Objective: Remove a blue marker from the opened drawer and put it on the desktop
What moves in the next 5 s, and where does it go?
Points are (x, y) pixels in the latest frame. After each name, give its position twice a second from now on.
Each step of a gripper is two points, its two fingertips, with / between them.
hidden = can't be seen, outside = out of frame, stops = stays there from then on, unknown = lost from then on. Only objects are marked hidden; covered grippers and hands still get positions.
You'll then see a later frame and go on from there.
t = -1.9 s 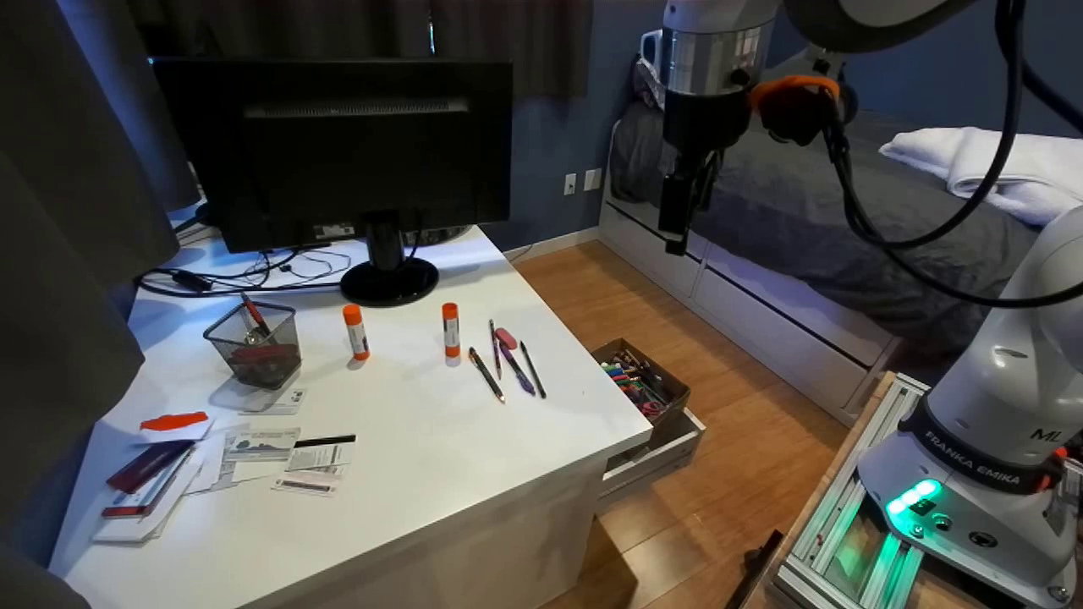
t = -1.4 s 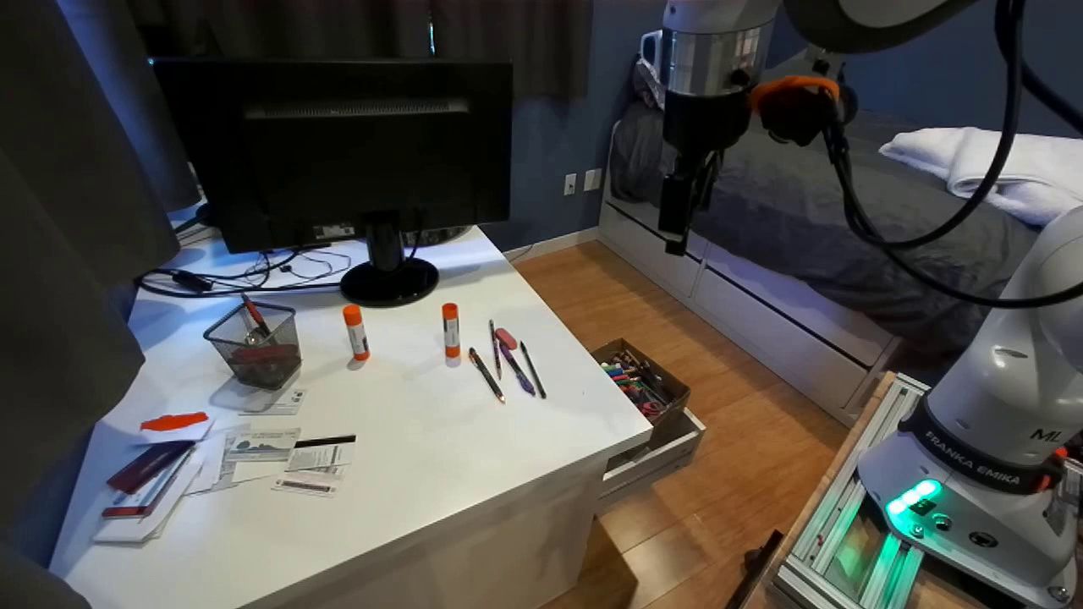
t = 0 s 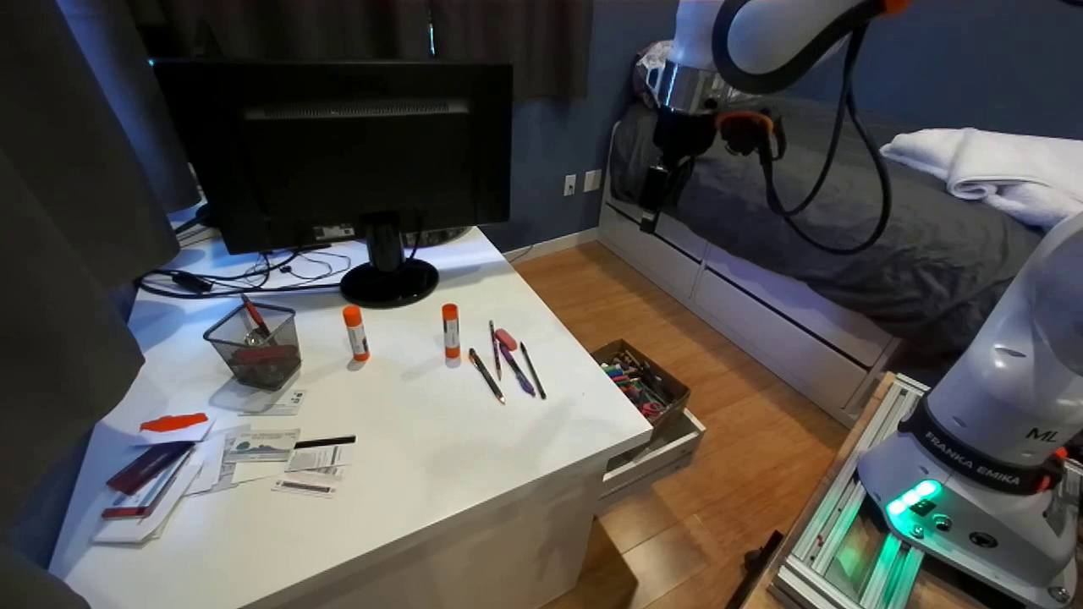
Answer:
gripper: (669, 208)/(648, 230) (662, 255)/(647, 273) (660, 260)/(645, 277) (676, 279)/(665, 294) (684, 313)/(675, 325) (673, 333)/(660, 345) (670, 335)/(656, 347) (662, 338)/(650, 351) (656, 340)/(649, 358) (651, 339)/(647, 358) (637, 350)/(636, 370)

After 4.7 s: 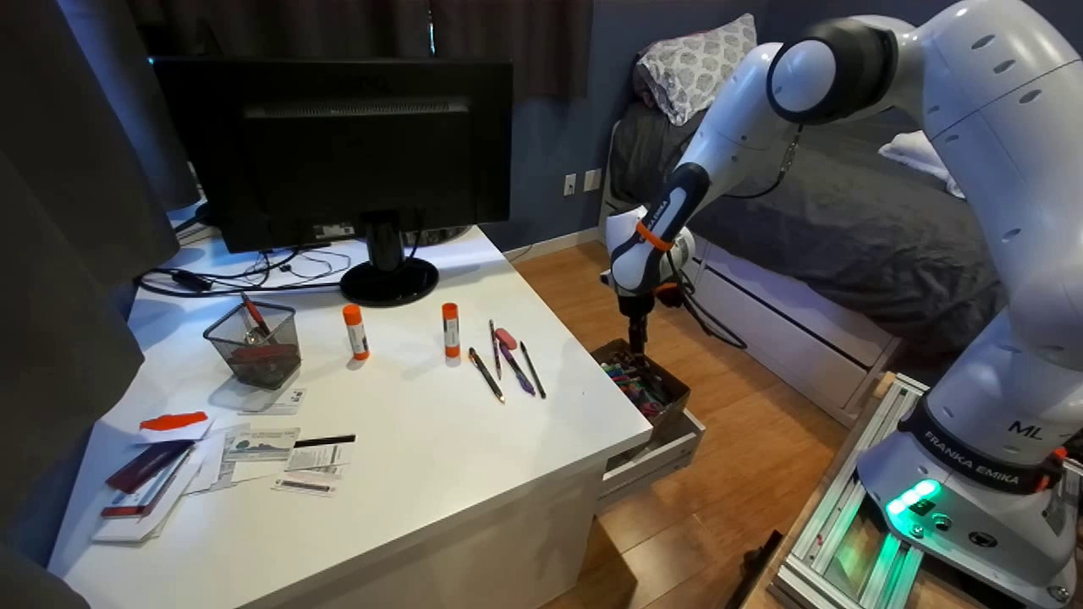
blue marker: (609, 372) (609, 372) (609, 372) (609, 372) (609, 372) (609, 372) (608, 372) (613, 368) (623, 359) (629, 344) (624, 312)
gripper: (644, 341)/(642, 362) (633, 354)/(633, 370) (624, 360)/(625, 369) (622, 365)/(624, 374) (619, 366)/(621, 375) (619, 369)/(621, 376) (620, 372)/(621, 377) (625, 365)/(626, 370) (645, 352)/(647, 357) (653, 337)/(655, 342) (651, 309)/(652, 315)

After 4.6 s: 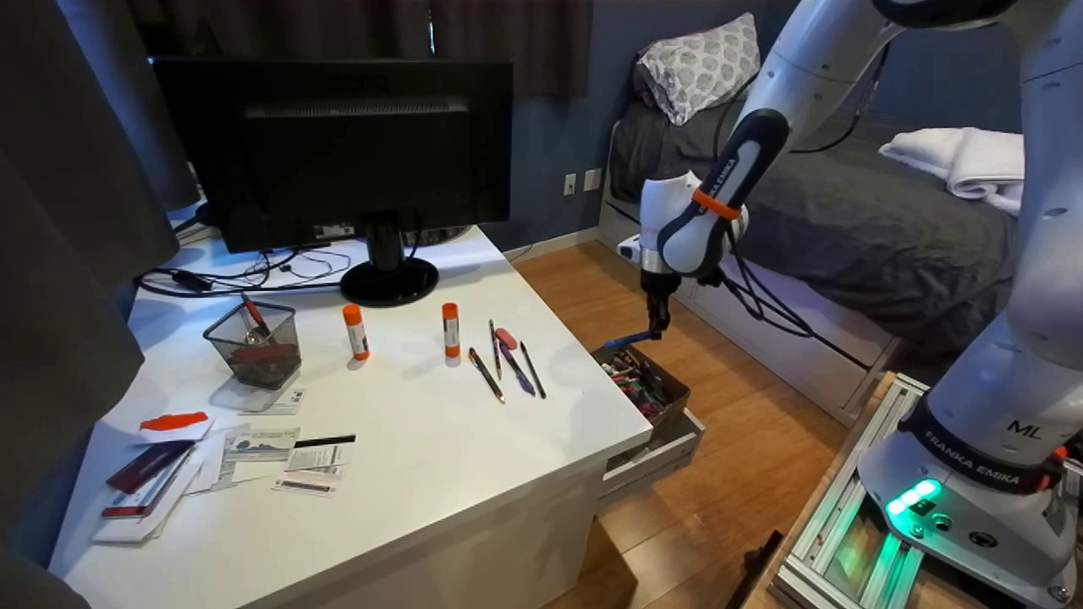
blue marker: (630, 340) (621, 308) (599, 310) (583, 307) (556, 305) (546, 311) (537, 321) (529, 331) stops
gripper: (655, 332)/(656, 337) (645, 305)/(646, 311) (624, 309)/(626, 316) (613, 307)/(614, 314) (580, 306)/(579, 312) (574, 318)/(571, 324) (566, 325)/(563, 331) (553, 331)/(549, 342) (548, 310)/(539, 338) (577, 283)/(574, 314) (647, 259)/(641, 286)

